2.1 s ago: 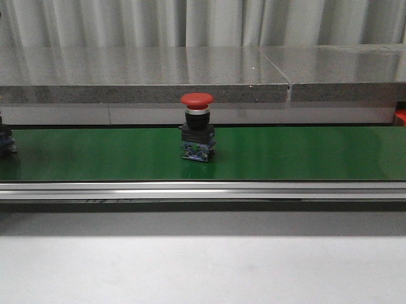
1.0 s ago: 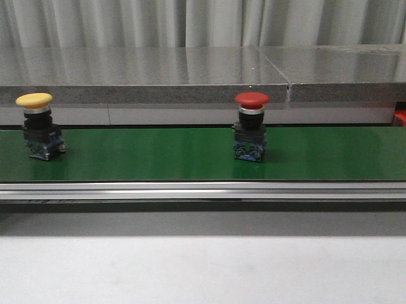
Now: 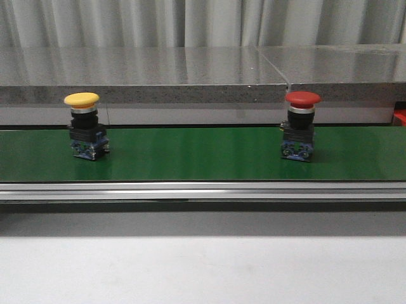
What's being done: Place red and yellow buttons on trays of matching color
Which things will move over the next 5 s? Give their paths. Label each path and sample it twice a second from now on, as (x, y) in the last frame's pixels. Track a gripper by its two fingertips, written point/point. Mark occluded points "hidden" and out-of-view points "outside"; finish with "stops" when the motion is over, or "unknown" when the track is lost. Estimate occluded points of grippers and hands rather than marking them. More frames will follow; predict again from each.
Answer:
red push button: (299, 127) (325, 126) (349, 126) (372, 126) (395, 126) hidden hidden hidden hidden hidden hidden
yellow push button: (86, 127) (110, 126) (134, 126) (157, 126) (180, 126) (204, 126) (227, 125) (250, 125) (275, 125) (300, 124) (323, 124)

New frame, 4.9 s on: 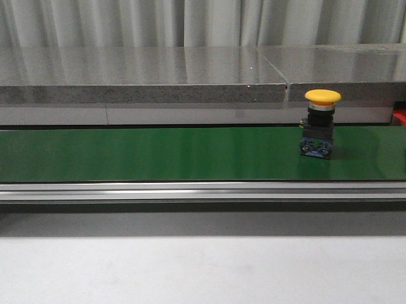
yellow push button: (320, 124) (337, 123) (362, 123) (385, 124) (402, 125) hidden hidden hidden hidden hidden hidden

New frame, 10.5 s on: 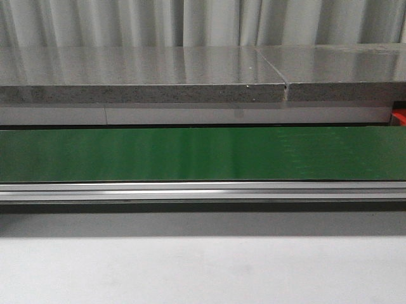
red push button: hidden hidden hidden hidden hidden hidden hidden hidden hidden (11, 129) (34, 128)

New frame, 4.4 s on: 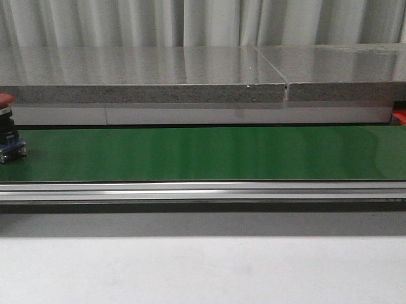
red push button: (6, 129) (29, 128) (53, 127) (83, 127) (105, 127) (127, 127) (150, 126) (173, 126) (198, 127) (220, 127) (244, 126)
yellow push button: hidden hidden hidden hidden hidden hidden hidden hidden (8, 128) (28, 128) (51, 128)

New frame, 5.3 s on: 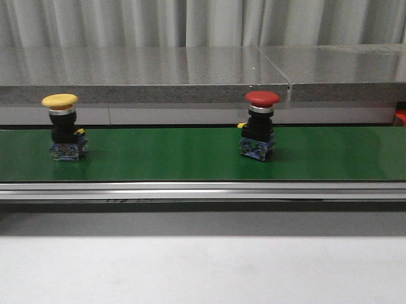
red push button: (259, 126) (283, 126) (308, 126) (332, 125) (357, 122) (399, 50) hidden hidden hidden hidden hidden
yellow push button: (65, 127) (88, 127) (113, 127) (137, 127) (161, 127) (185, 127) (208, 126) (233, 126) (258, 125) (282, 125) (299, 125)
robot's right gripper: outside outside outside (354, 115)/(401, 107) (355, 130)/(379, 126) outside outside outside outside outside outside

